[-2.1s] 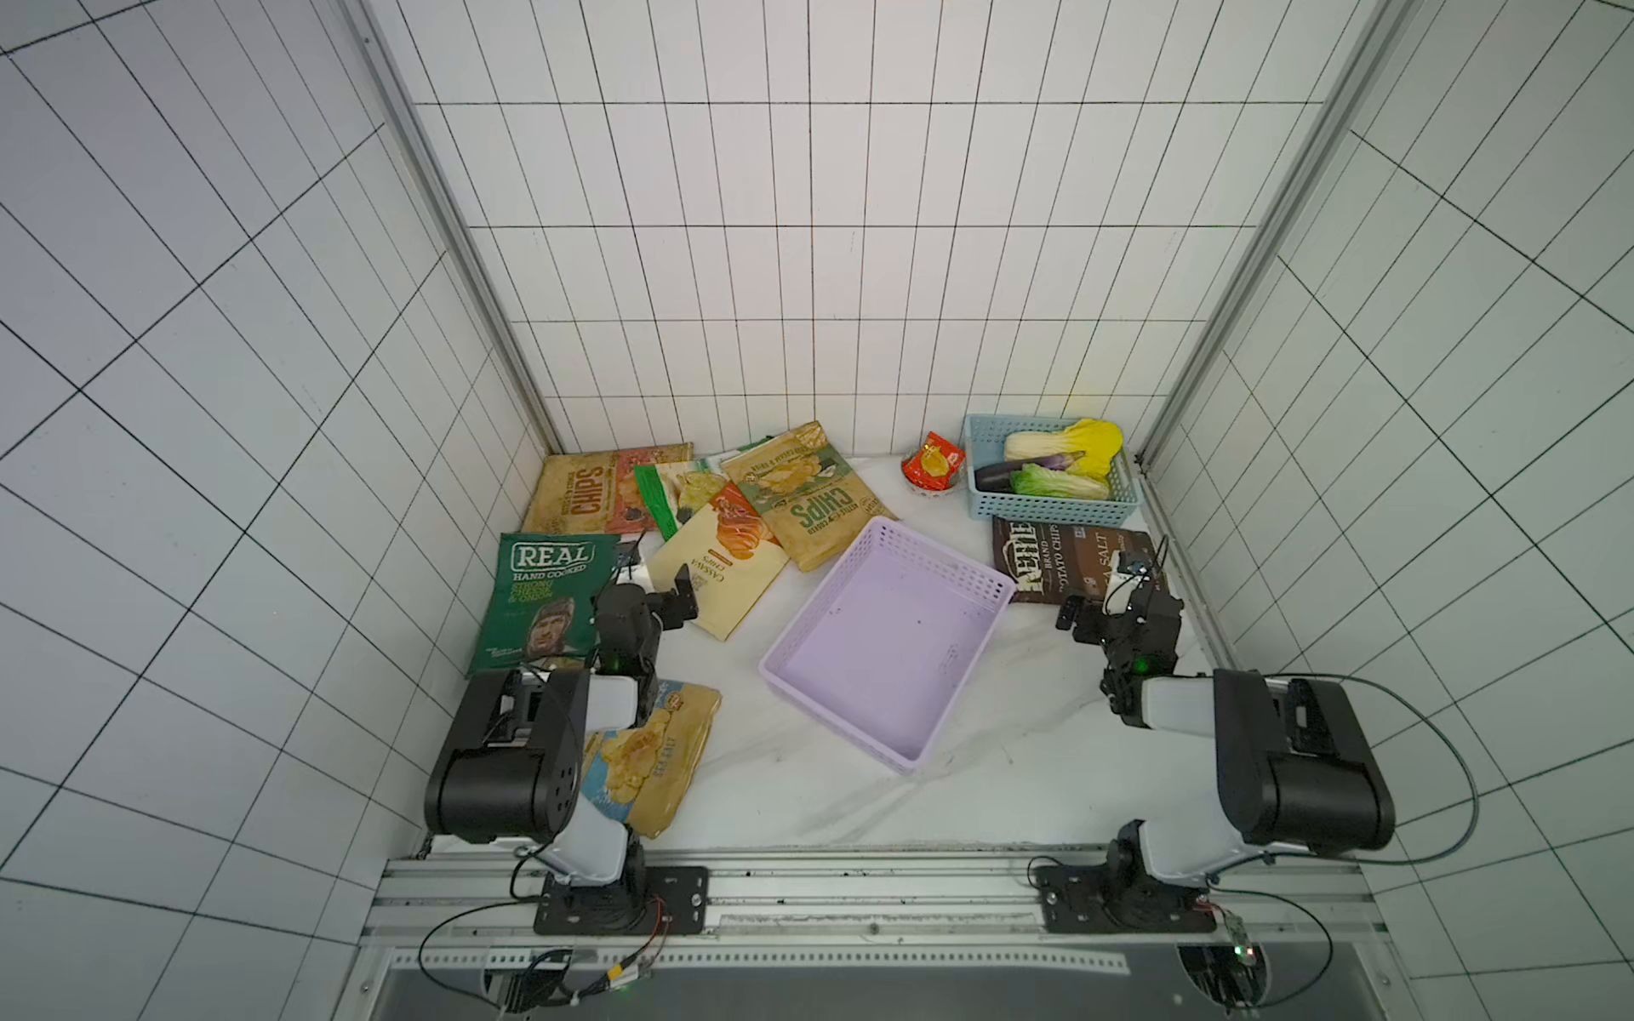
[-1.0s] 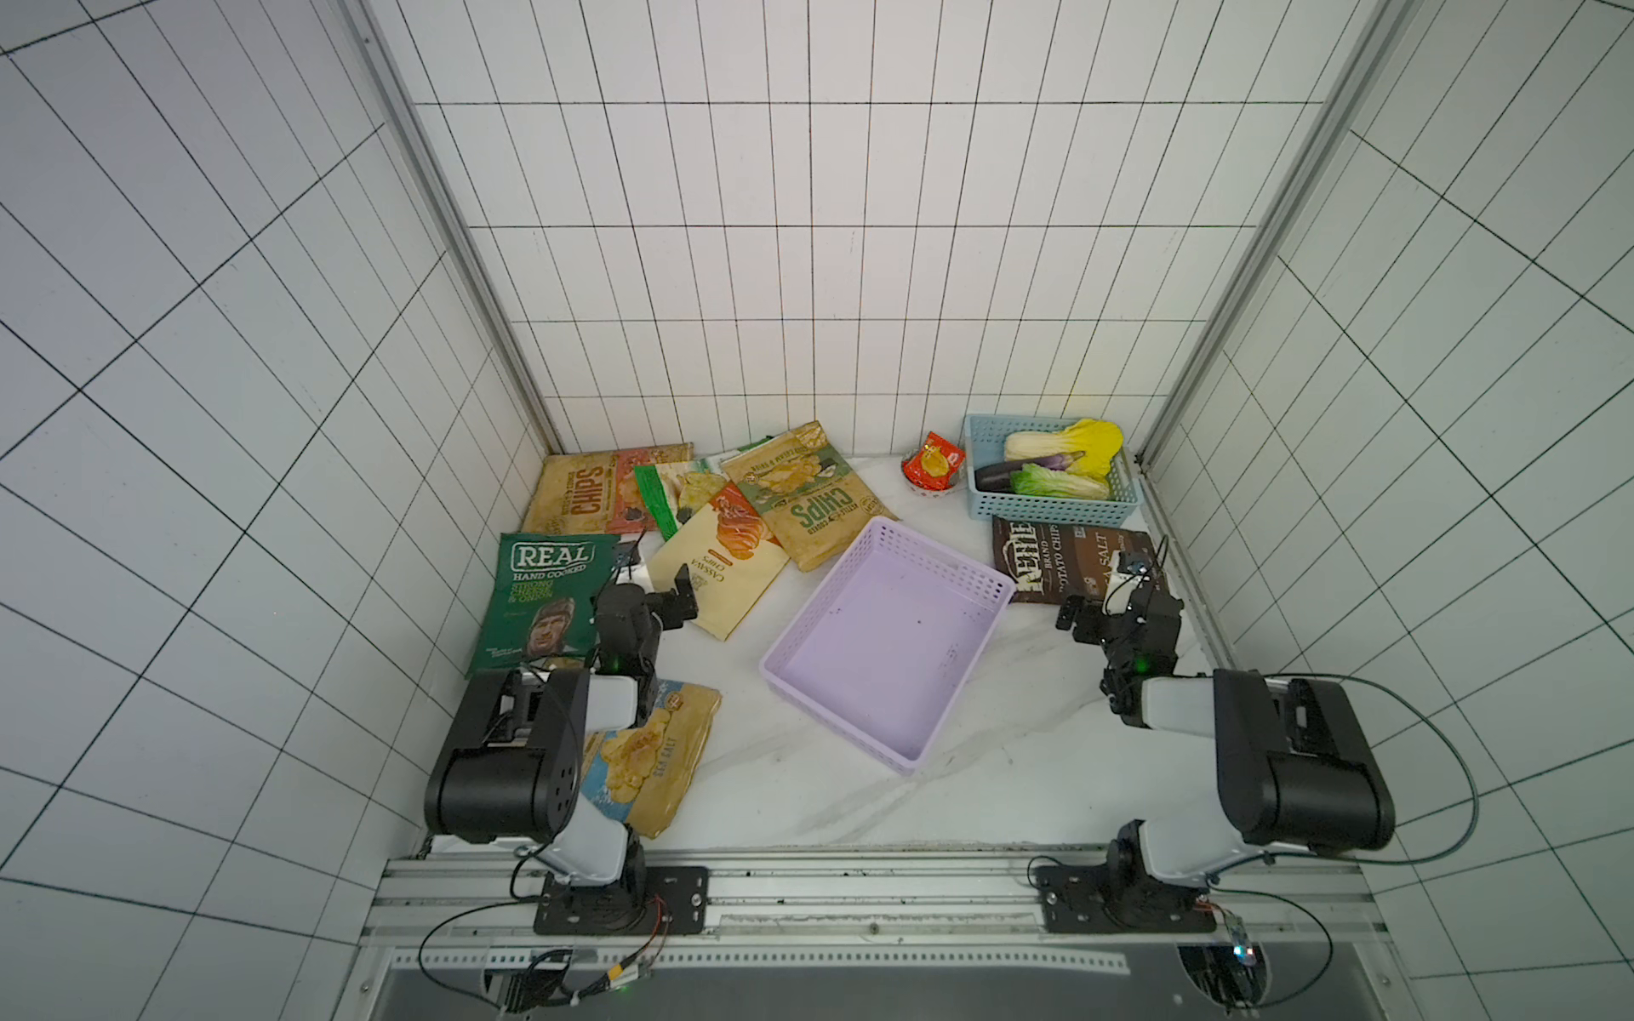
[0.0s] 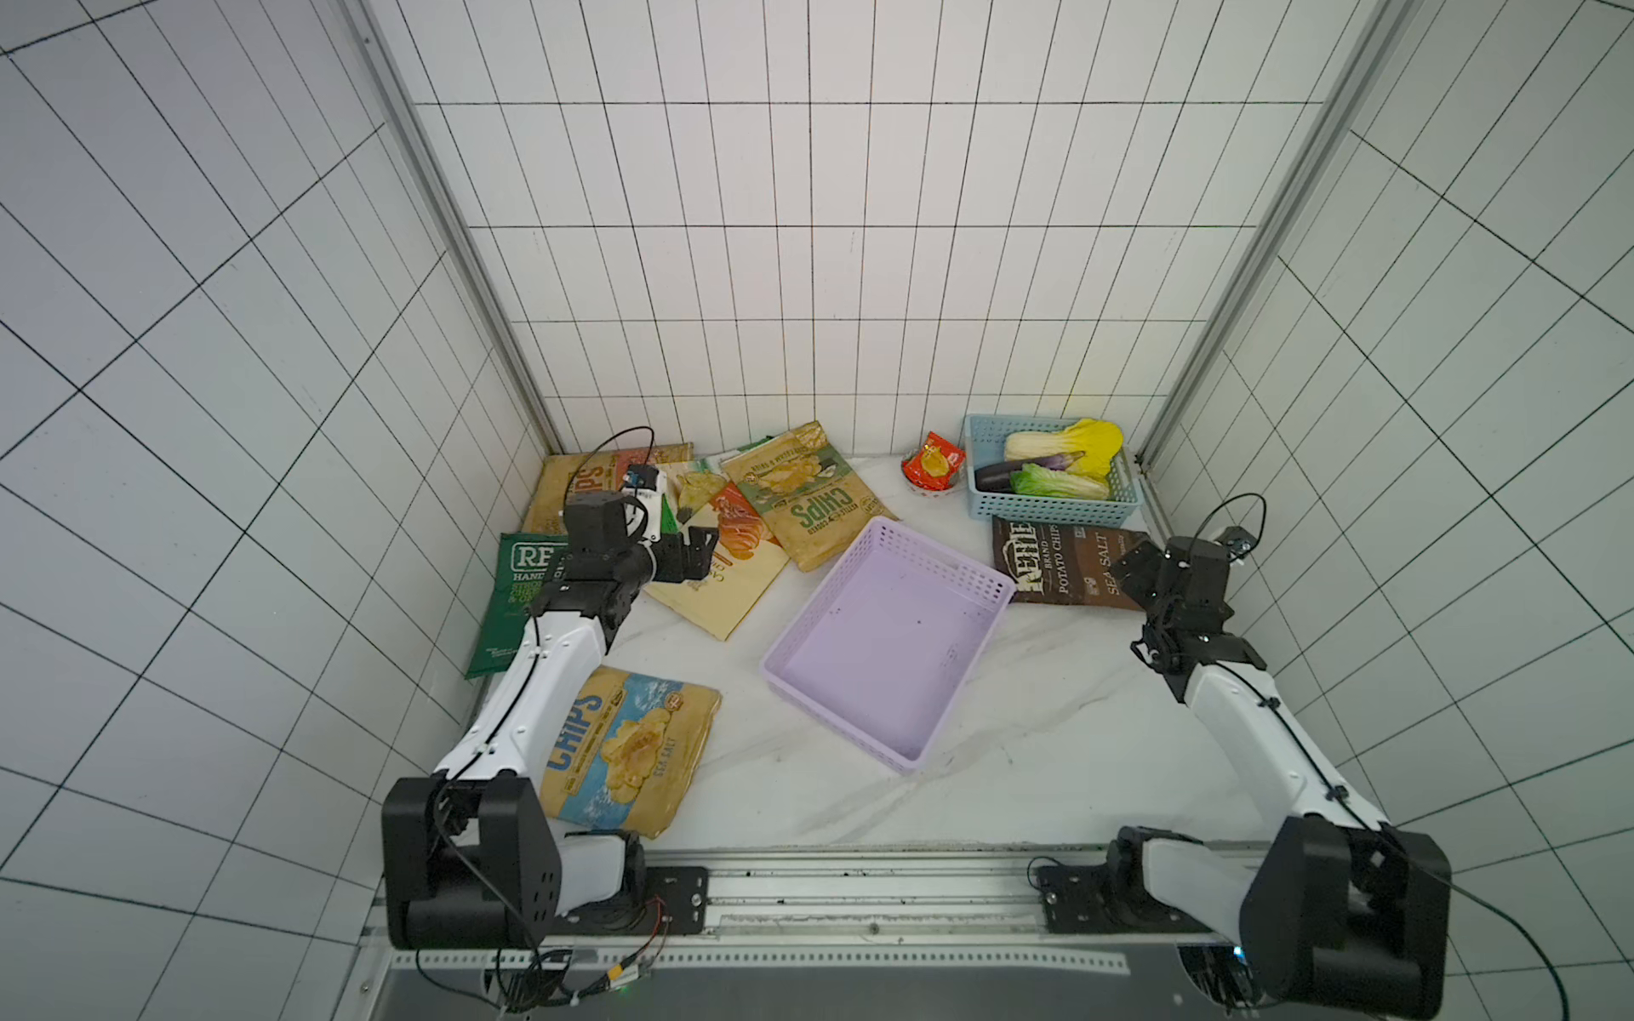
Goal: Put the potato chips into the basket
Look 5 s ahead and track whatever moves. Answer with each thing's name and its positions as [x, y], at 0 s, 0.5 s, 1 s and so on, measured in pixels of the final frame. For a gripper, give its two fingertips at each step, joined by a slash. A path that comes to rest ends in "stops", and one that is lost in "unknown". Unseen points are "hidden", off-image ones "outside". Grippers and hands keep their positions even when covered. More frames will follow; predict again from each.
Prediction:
brown Kettle chips bag: [1075, 564] [1075, 564] [1075, 564] [1075, 564] [1077, 562] [1079, 561] [1104, 541] [1116, 511] [1032, 500] [902, 555] [811, 602]
robot's left gripper: [652, 531]/[711, 534] [683, 583]/[735, 591] [692, 602]/[741, 610] stops
robot's right gripper: [1141, 550]/[1195, 597] [1139, 613]/[1161, 656] [1142, 601]/[1143, 632] [1145, 582]/[1144, 609] [1146, 585]/[1145, 601] [1145, 586]/[1145, 588] [1174, 531]/[1175, 532] [1147, 464]/[1149, 465] [1086, 450]/[1087, 450] [904, 529]/[905, 529] [817, 574]/[819, 573]

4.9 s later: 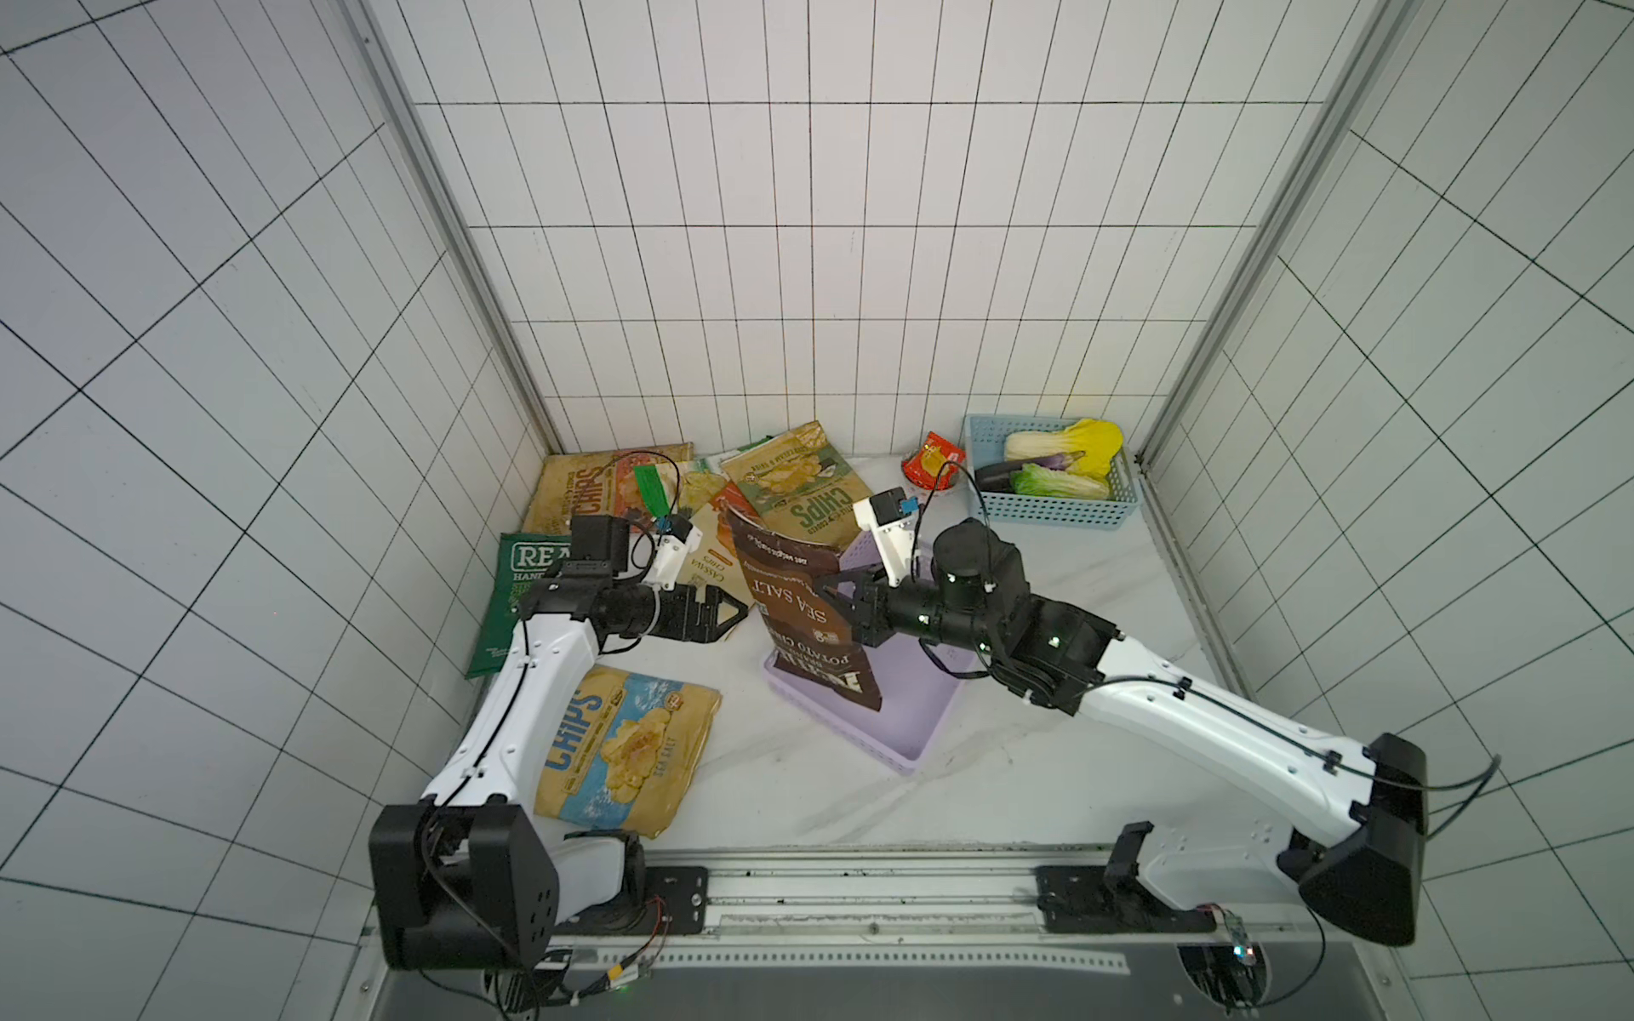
brown Kettle chips bag: [809, 607] [815, 615] [821, 644] [832, 645] [866, 639] [880, 636] [893, 633] [894, 635] [889, 640] [885, 652] [888, 653]
robot's right gripper: [816, 580]/[817, 580] [826, 569]/[828, 568] [817, 622]/[819, 621] [848, 634]/[849, 634] [904, 611]/[905, 611] [965, 588]/[1009, 604] [921, 585]/[956, 591] [890, 626]/[917, 627] [871, 669]/[896, 665] [844, 694]/[869, 689] [851, 647]/[881, 640]

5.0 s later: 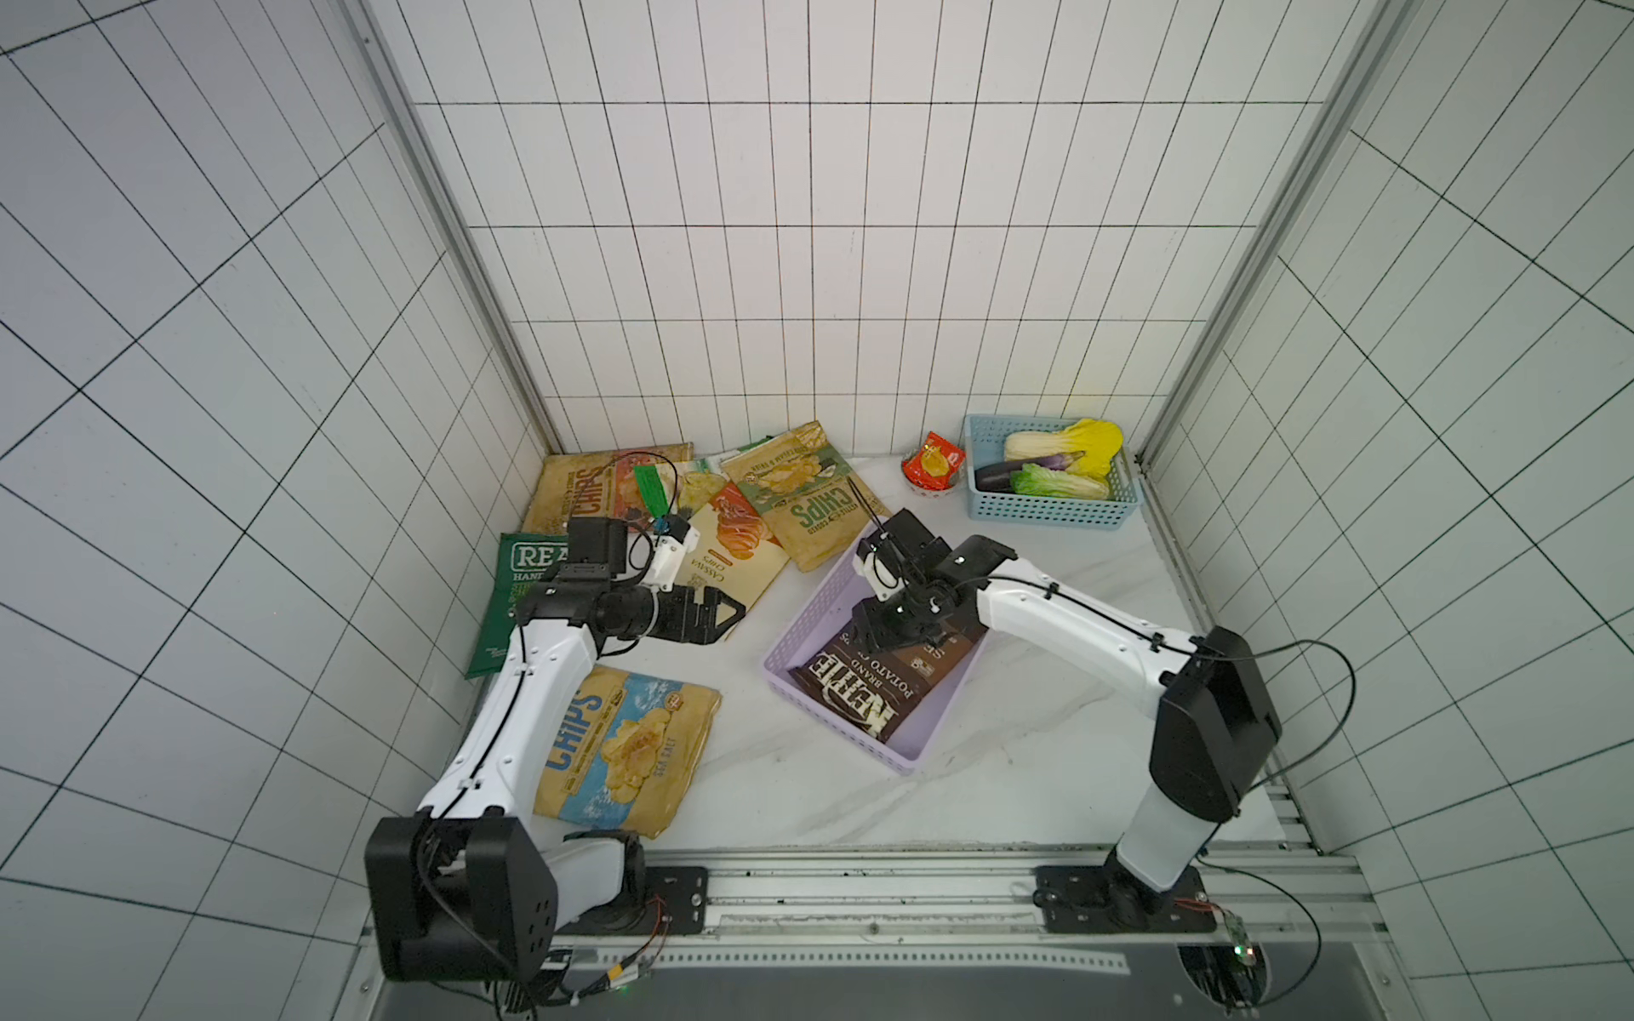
tan and blue chips bag: [618, 748] [599, 748] [588, 745] [589, 737] [618, 713] [647, 690] [676, 699] [705, 775] [733, 850] stops
robot's left gripper: [689, 605]/[739, 612] [652, 666]/[703, 700] [670, 731]/[701, 791] [666, 730]/[679, 758] [663, 720]/[663, 722] [630, 664]/[631, 666] [635, 622]/[636, 624] [683, 604]/[684, 606] [694, 615]/[700, 633] [670, 693]/[686, 746] [671, 712]/[685, 765]
robot's right gripper: [851, 647]/[881, 640] [871, 595]/[901, 589] [882, 592]/[913, 587] [892, 582]/[923, 578] [896, 578]/[927, 574] [892, 563]/[915, 552] [857, 573]/[871, 555] [787, 603]/[794, 570] [770, 604]/[775, 572] [804, 648]/[816, 620] [814, 723]/[827, 690]

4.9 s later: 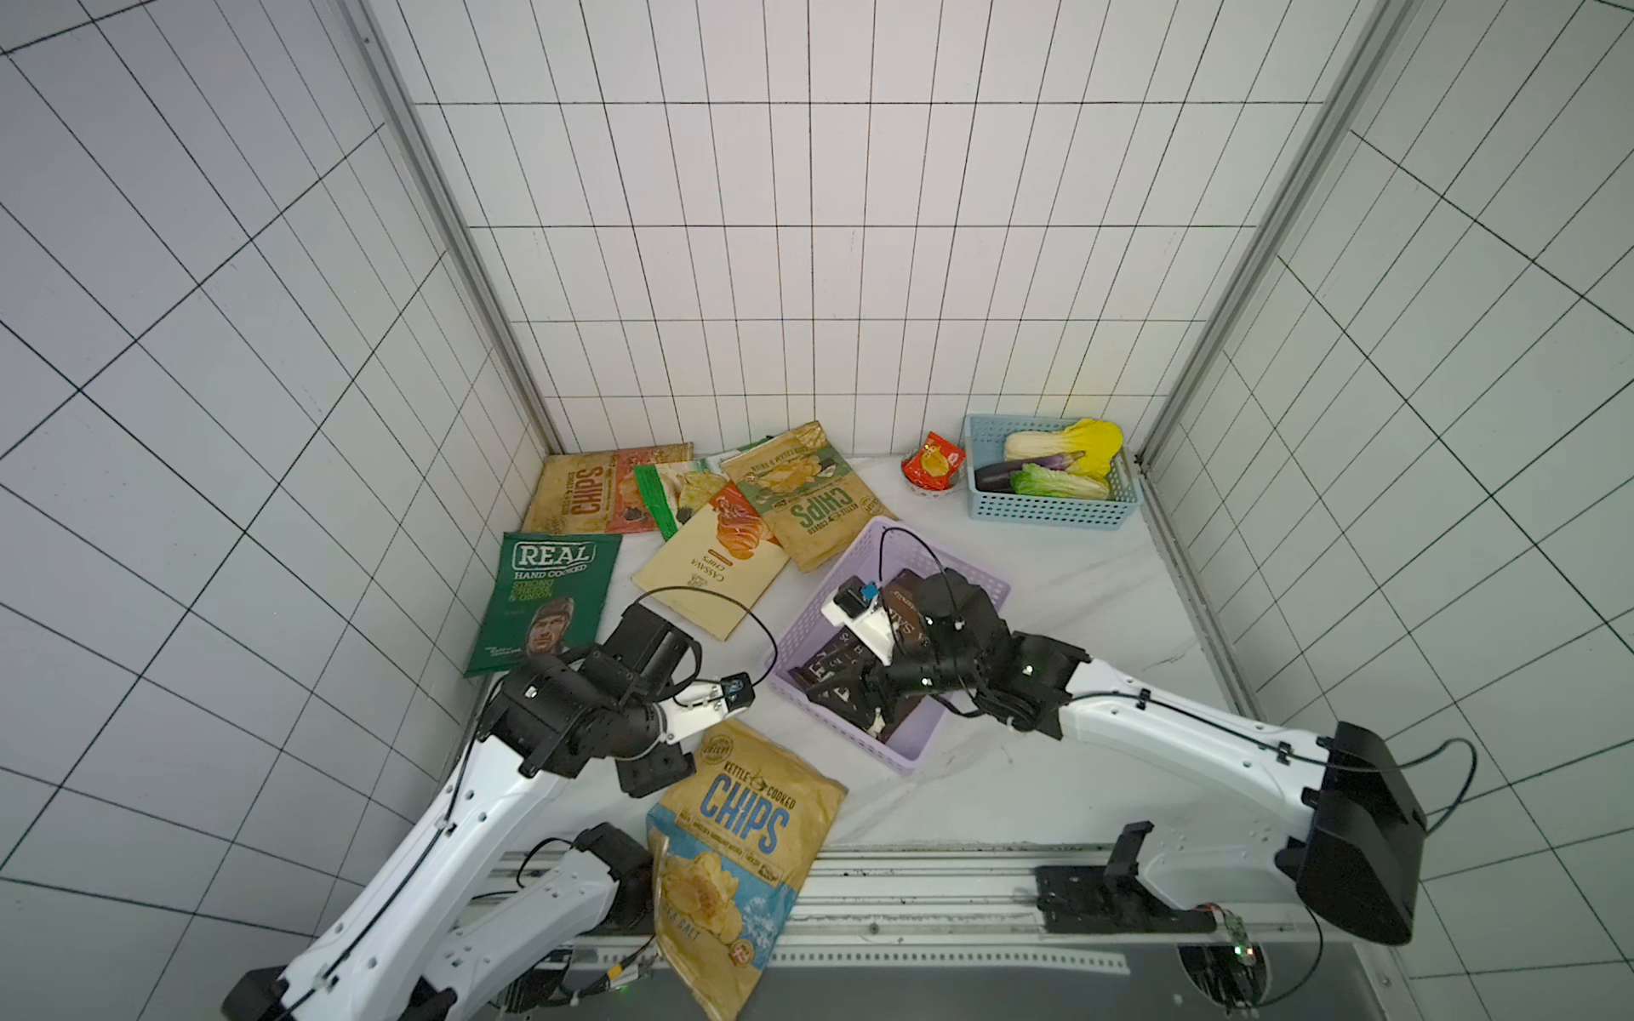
tan and blue chips bag: [735, 855] [735, 855] [735, 855] [735, 855] [736, 851] [750, 830] [776, 775] [820, 670] [844, 624] [858, 626] [879, 640]
robot's left gripper: [670, 712]/[684, 766] [679, 710]/[696, 761] [680, 702]/[701, 749] [675, 687]/[699, 730] [674, 652]/[704, 693] [648, 597]/[689, 624] [592, 539]/[647, 552] [595, 527]/[650, 537] [624, 577]/[672, 586] [642, 590]/[687, 596] [649, 591]/[693, 597]
robot's right gripper: [808, 696]/[822, 666] [825, 825]/[828, 779] [804, 826]/[807, 787] [803, 829]/[808, 790] [804, 804]/[806, 790] [800, 771]/[801, 768] [795, 696]/[796, 694] [872, 589]/[873, 588] [918, 555]/[920, 555] [921, 579]/[922, 579] [942, 583]/[943, 583]

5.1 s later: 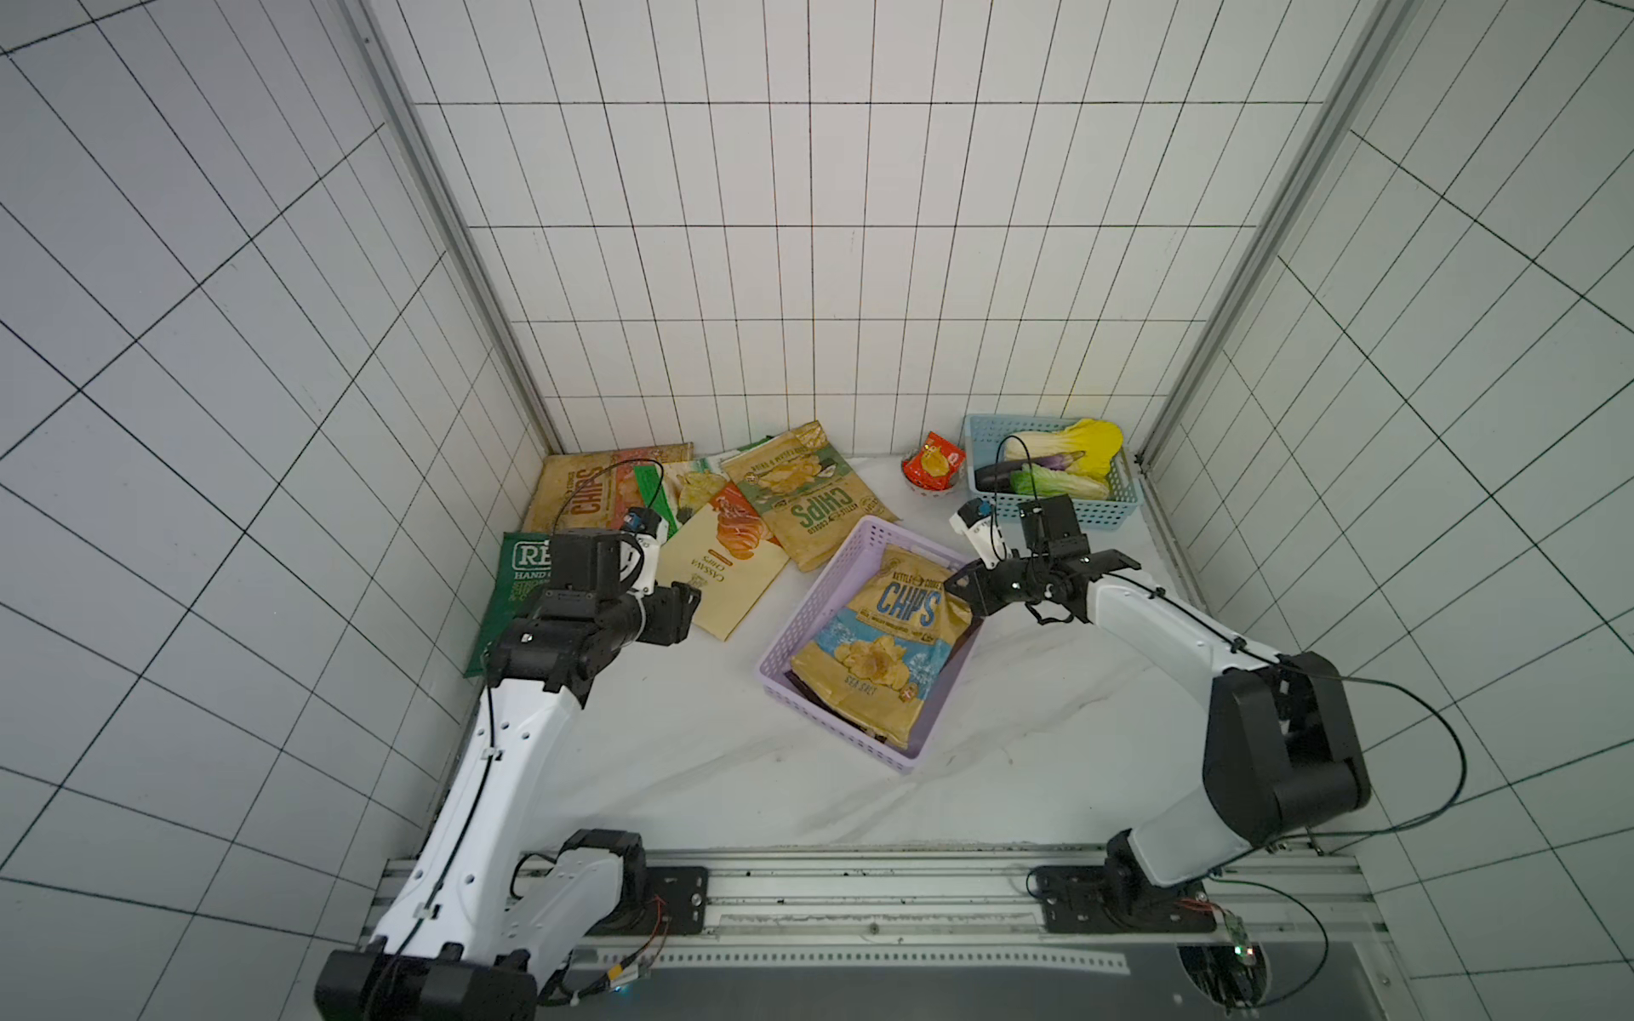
robot's right gripper: [944, 586]/[946, 585] [934, 582]/[953, 573] [925, 561]/[940, 561] [920, 605]/[943, 608] [920, 599]/[945, 600] [867, 652]/[871, 651] [874, 667]/[881, 664] [888, 630]/[895, 628] [910, 615]/[917, 613] stops

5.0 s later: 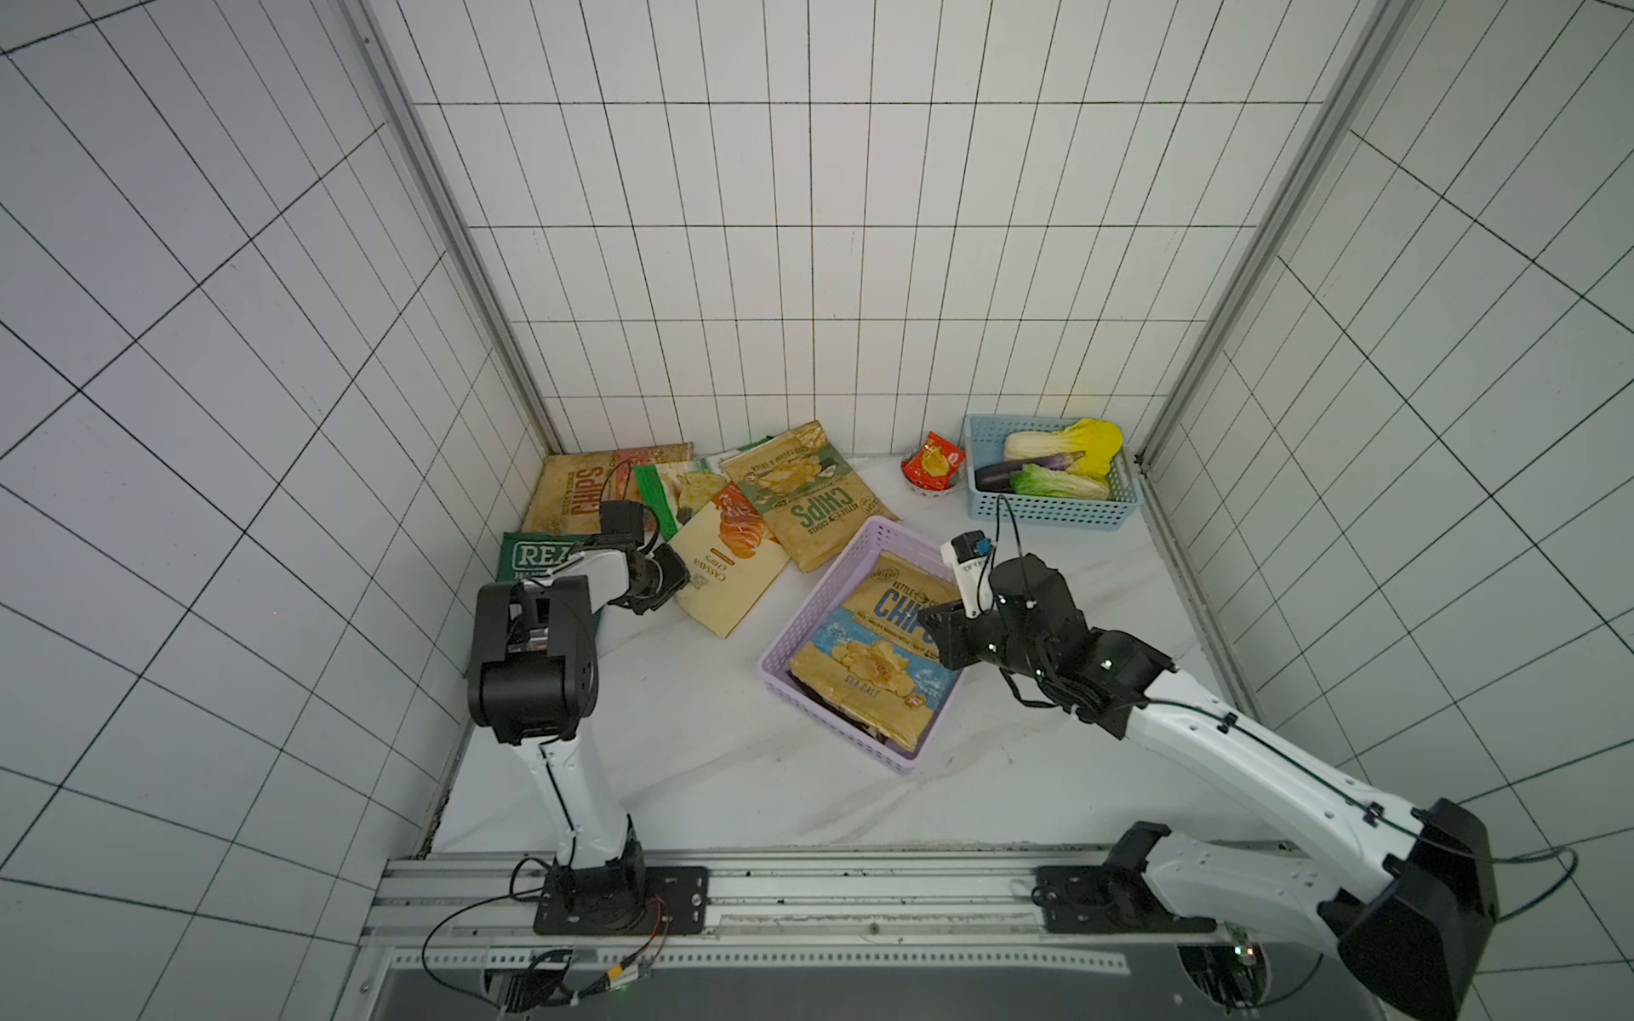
cream and red chips bag: [720, 556] [715, 541] [688, 534] [687, 535] [704, 542] [726, 531] [720, 526] [791, 533] [889, 545] [938, 553] [938, 544]
robot's left gripper: [674, 590]/[687, 579] [669, 550]/[670, 549] [659, 489]/[660, 489] [653, 473]/[654, 472] [674, 473]/[675, 472] [693, 479]/[694, 478] [696, 467]/[697, 466] [615, 416]/[648, 383] [608, 512]/[654, 489] [623, 550]/[668, 531] [622, 547]/[667, 528]
robot's right gripper: [918, 616]/[925, 614] [913, 622]/[920, 620] [892, 629]/[900, 624] [782, 620]/[808, 586] [714, 574]/[745, 528] [721, 537]/[744, 503] [738, 501]/[740, 498] [812, 452]/[814, 450] [934, 504]/[936, 503] [964, 529]/[966, 527] [963, 508]/[965, 506]

